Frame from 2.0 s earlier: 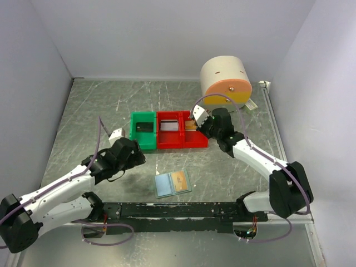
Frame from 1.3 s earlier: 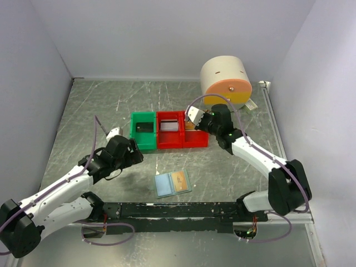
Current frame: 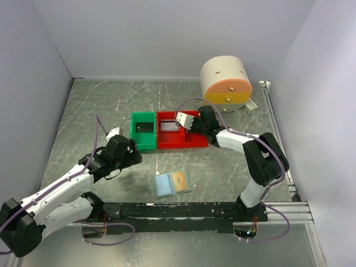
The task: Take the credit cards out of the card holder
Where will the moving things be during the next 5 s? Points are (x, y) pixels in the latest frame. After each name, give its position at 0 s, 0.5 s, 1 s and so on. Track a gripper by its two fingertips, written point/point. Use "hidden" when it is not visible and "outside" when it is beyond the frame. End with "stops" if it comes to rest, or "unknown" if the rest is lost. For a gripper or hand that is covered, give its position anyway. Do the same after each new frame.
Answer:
robot's left gripper: (124, 163)/(141, 157) (124, 163)/(140, 157) (123, 162)/(140, 157) (123, 162)/(139, 157) (129, 162)/(143, 156) (145, 175)/(157, 171) (159, 179)/(174, 177) (159, 178)/(173, 176) (160, 178)/(173, 176) (163, 178)/(174, 176) (163, 180)/(173, 178)
robot's right gripper: (195, 124)/(195, 123) (194, 124)/(194, 123) (193, 127)/(194, 122) (192, 128)/(194, 118) (190, 116)/(201, 109) (175, 166)/(182, 167) (181, 175)/(188, 176) (182, 179)/(187, 180) (183, 182)/(187, 183) (183, 177)/(186, 178) (182, 182)/(185, 183)

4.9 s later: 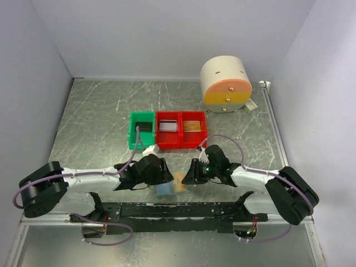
robot's left gripper: (163, 180)/(173, 178) (169, 180)/(173, 179) (168, 182)/(170, 182) (168, 185)/(171, 185) (171, 184)/(173, 184) (169, 185)/(172, 184) (173, 184)/(173, 183) stops
robot's right gripper: (182, 182)/(185, 183) (183, 182)/(186, 183) (184, 177)/(187, 178) (180, 183)/(183, 183) (179, 182)/(182, 183) (178, 182)/(181, 183) (177, 182)/(180, 183) (179, 181)/(182, 181) (179, 179)/(183, 179) (182, 175)/(186, 175) (181, 178)/(184, 179)

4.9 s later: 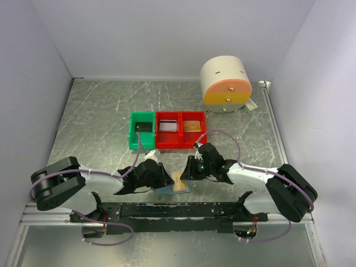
light blue card holder: (172, 183) (173, 182) (172, 182) (171, 183) (170, 183) (167, 183) (166, 184) (166, 184) (165, 184) stops
orange credit card: (179, 181) (180, 181) (179, 181) (178, 181) (176, 181) (174, 181) (172, 182) (172, 182) (171, 182) stops
robot's left gripper: (171, 183)/(174, 182) (173, 183)/(173, 183) (172, 183)/(172, 183) (171, 183)/(172, 183) (171, 183)/(171, 183) (167, 183)/(167, 183) (166, 183)/(166, 183) stops
robot's right gripper: (180, 178)/(184, 179) (182, 178)/(186, 179) (180, 179)/(184, 179) (179, 179)/(183, 179) (178, 179)/(182, 179) (179, 180)/(183, 180) (178, 179)/(182, 179) (174, 184)/(178, 184) (174, 182)/(178, 182) (174, 182)/(178, 182) (171, 183)/(175, 183)

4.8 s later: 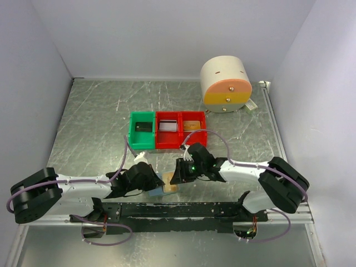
orange credit card: (169, 182) (168, 182) (167, 182) (166, 182) (166, 182) (166, 182) (165, 182) (163, 183) stops

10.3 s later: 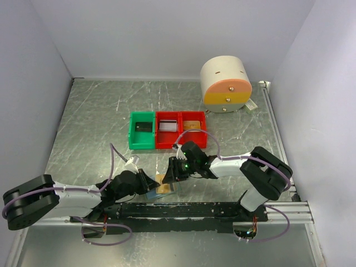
orange credit card: (163, 184) (161, 182) (159, 179) (162, 174) (168, 172) (169, 171) (170, 169) (173, 160) (181, 146) (194, 129) hidden
robot's left gripper: (159, 185)/(159, 184) (158, 182)/(158, 182) (153, 180)/(153, 180) (158, 175)/(158, 175) (164, 172)/(164, 172) (165, 172)/(165, 172) (166, 172)/(166, 172) (163, 173)/(166, 174) (153, 175)/(160, 173) (148, 177)/(158, 174) (145, 173)/(157, 170)
robot's right gripper: (163, 182)/(167, 182) (164, 181)/(168, 180) (164, 173)/(173, 171) (176, 169)/(184, 168) (173, 171)/(175, 170) (172, 171)/(172, 171) (171, 171)/(171, 171) (171, 169)/(171, 169) (185, 146)/(185, 146) (199, 134)/(199, 133) (196, 130)/(197, 129)

